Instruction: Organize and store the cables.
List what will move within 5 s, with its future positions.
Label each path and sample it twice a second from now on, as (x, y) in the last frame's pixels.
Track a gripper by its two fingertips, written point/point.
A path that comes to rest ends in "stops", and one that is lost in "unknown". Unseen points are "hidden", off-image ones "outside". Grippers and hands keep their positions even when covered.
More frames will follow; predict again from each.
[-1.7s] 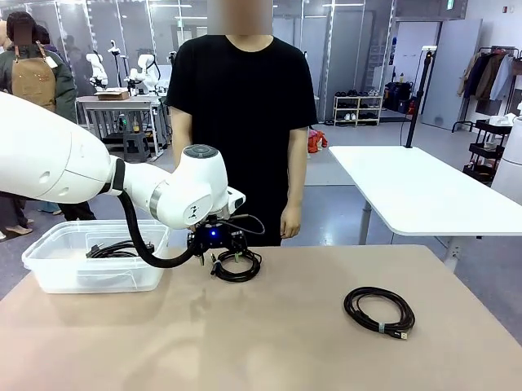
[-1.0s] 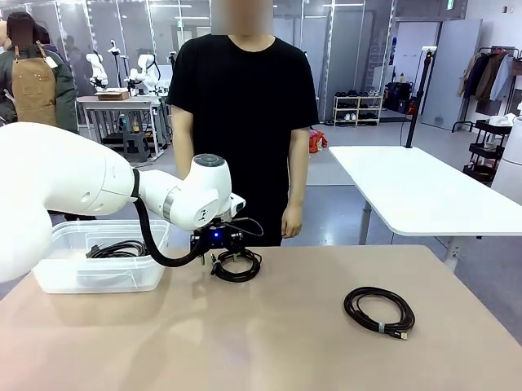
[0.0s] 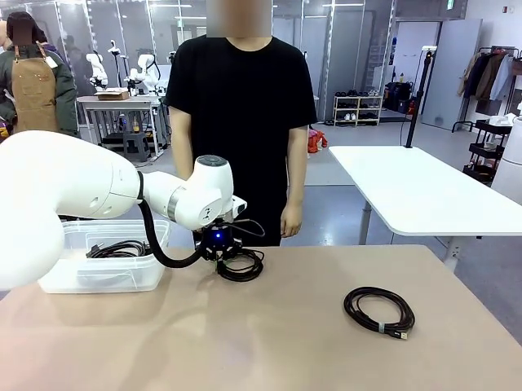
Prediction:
coiled black cable: (240, 265) (239, 253) (238, 241) (215, 235) (167, 234) (146, 231) (140, 225) (114, 224) (100, 234) (110, 241) (114, 246)
robot's left gripper: (223, 265)/(217, 265) (226, 249)/(220, 249) (222, 232)/(215, 232) (197, 231)/(190, 231) (143, 228)/(136, 227) (133, 227)/(126, 227) (134, 228)/(127, 227) (97, 213)/(92, 211) (79, 227)/(73, 225) (98, 234)/(92, 233) (97, 244)/(91, 242)

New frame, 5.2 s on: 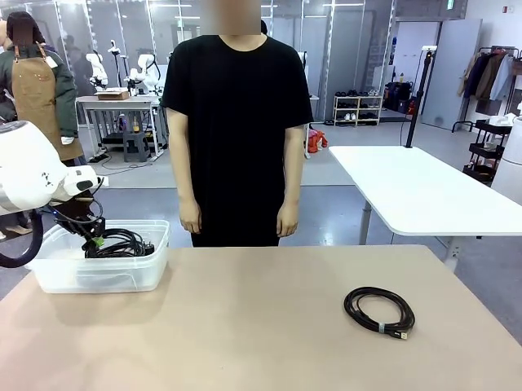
robot's left gripper: (102, 243)/(88, 240) (107, 241)/(85, 238) (109, 240)/(83, 236) (109, 240)/(82, 236) (109, 240)/(82, 236) (117, 217)/(92, 210) (71, 223)/(54, 211) (7, 263)/(6, 238) outside outside outside
robot's right gripper: outside outside outside outside outside outside outside outside outside outside (471, 282)/(493, 316)

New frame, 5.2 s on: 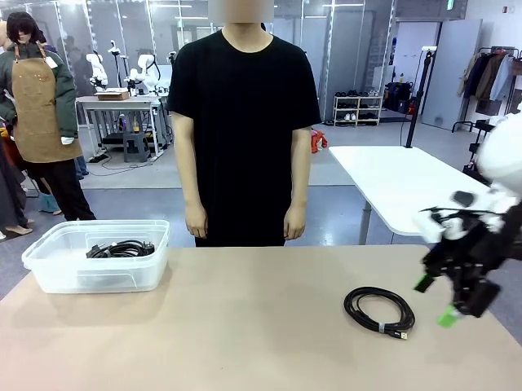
coiled black USB cable with grey tie: (379, 311) (379, 311) (379, 311) (379, 311) (379, 311) (377, 308) (369, 299) (344, 278) (298, 281) (268, 292) (257, 311)
robot's right gripper: (425, 291)/(446, 323) (395, 302)/(413, 330) (393, 302)/(401, 330) (389, 310)/(392, 339) (386, 322)/(387, 335) (381, 324)/(381, 330) (378, 316)/(378, 319) (355, 289)/(357, 293) (305, 288)/(306, 293) (275, 304)/(277, 308) (264, 325)/(265, 329)

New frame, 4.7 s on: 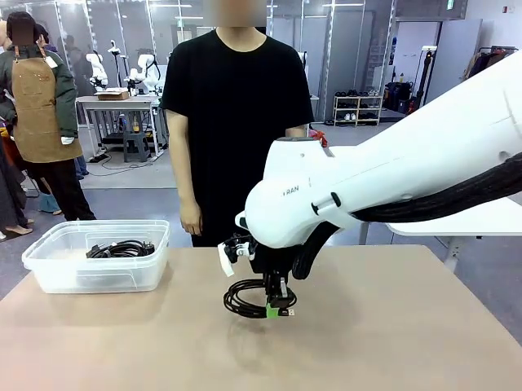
coiled black USB cable with grey tie: (260, 299) (255, 319) (256, 323) stops
robot's left gripper: outside outside outside outside (25, 244)/(35, 212) (113, 256)/(122, 221) (187, 287)/(193, 247) (228, 301)/(229, 262) (234, 311)/(236, 272) (234, 310)/(236, 271) (245, 338)/(243, 301)
robot's right gripper: (269, 312)/(270, 316) (263, 331)/(265, 337) (263, 317)/(267, 344) (266, 304)/(269, 333) (316, 272)/(322, 301) (410, 269)/(419, 298) (496, 272)/(508, 302) outside outside stops

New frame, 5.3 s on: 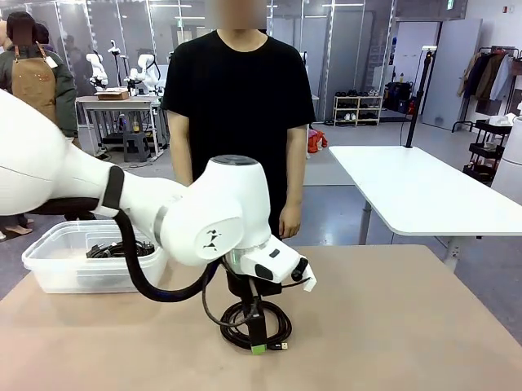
coiled black USB cable with grey tie: (256, 325) (256, 325) (256, 325) (256, 325) (254, 325) (242, 301) (231, 278) (228, 276) (204, 255) (152, 215) (125, 208)
robot's left gripper: (259, 348)/(253, 313) (265, 361)/(258, 327) (268, 364)/(261, 330) (267, 353)/(265, 345) (268, 352)/(266, 346) (256, 324)/(256, 319) (234, 301)/(234, 296) (235, 302)/(235, 297) (211, 275)/(212, 271) (145, 231)/(147, 228) (103, 217)/(105, 214)

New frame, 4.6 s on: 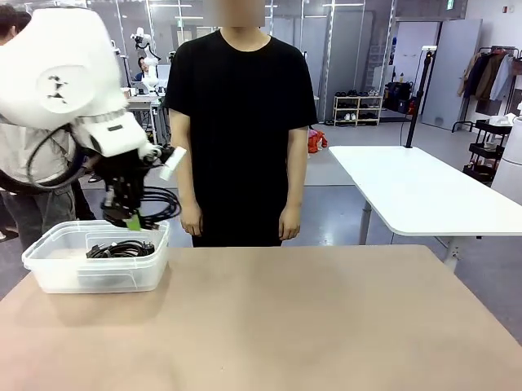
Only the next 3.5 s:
coiled black USB cable with grey tie: (141, 207) (121, 208) (104, 211) (102, 223) (106, 241) (109, 250) stops
robot's left gripper: (133, 226)/(136, 223) (103, 219)/(105, 216) (103, 226)/(104, 223) (103, 236)/(104, 233) (107, 248)/(108, 245) (105, 248)/(107, 236) (102, 246)/(104, 233) (102, 245)/(104, 231)

